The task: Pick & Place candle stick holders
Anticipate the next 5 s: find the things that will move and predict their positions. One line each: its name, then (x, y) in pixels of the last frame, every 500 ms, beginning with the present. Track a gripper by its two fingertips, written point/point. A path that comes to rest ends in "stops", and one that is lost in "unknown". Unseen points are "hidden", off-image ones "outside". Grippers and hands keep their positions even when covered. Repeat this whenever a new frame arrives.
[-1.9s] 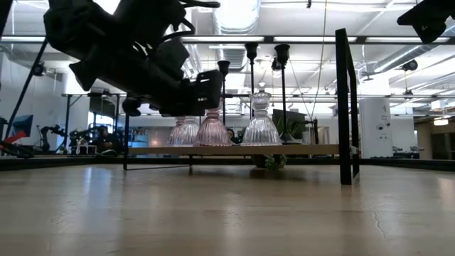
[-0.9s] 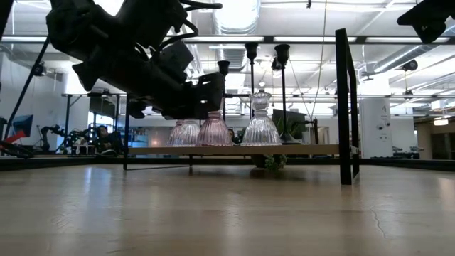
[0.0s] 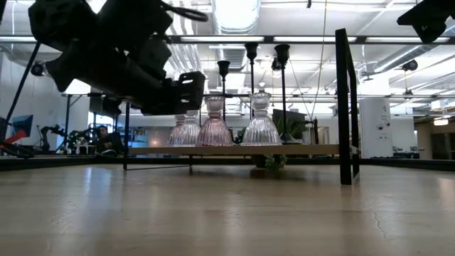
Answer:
robot's left gripper: (184, 109)/(184, 109) (177, 113)/(177, 113) (180, 120)/(180, 120) (186, 119)/(186, 119) (178, 98)/(178, 98) (162, 46)/(163, 45) (112, 13)/(112, 13) (88, 29)/(87, 28) (89, 39)/(88, 38) stops
robot's right gripper: (399, 21)/(399, 21) (399, 20)/(399, 21) (399, 20)/(399, 20) (399, 20)/(399, 20) (399, 20)/(399, 21) (399, 20)/(399, 21) (399, 20)/(399, 20) (398, 19)/(398, 19) outside outside outside

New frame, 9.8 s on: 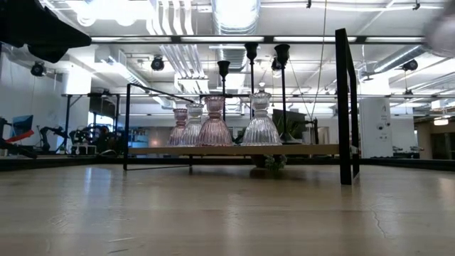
pink glass candlestick holder: (446, 30) (396, 46) (346, 62) (306, 79) (310, 100) (311, 115) (310, 119) stops
robot's right gripper: outside outside (300, 37)/(300, 37) (312, 58)/(312, 58) (313, 82)/(313, 82) (314, 95)/(314, 95) (312, 100)/(312, 100) (314, 100)/(314, 101) (314, 101)/(314, 101) (311, 100)/(312, 101) (306, 76)/(306, 80)

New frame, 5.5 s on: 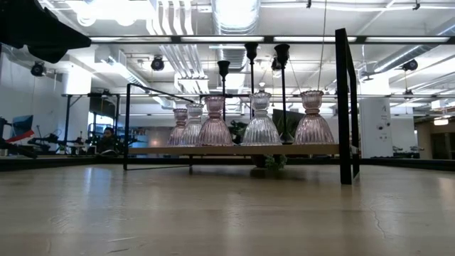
robot's right gripper: outside/(301, 6) outside outside (430, 16)/(430, 16) (390, 75)/(390, 75) (372, 84)/(372, 84) (371, 78)/(371, 78) (376, 84)/(376, 84) (381, 91)/(381, 92) stops

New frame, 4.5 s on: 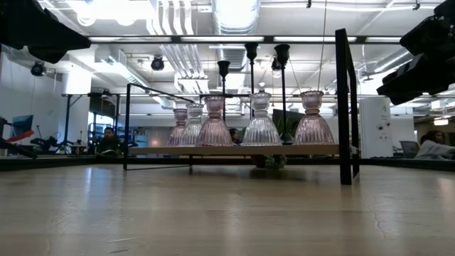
robot's left gripper: (89, 41)/(88, 41) (86, 44)/(85, 43) (109, 18)/(108, 17) (115, 35)/(114, 34) (103, 62)/(102, 61) (105, 67)/(104, 67) stops

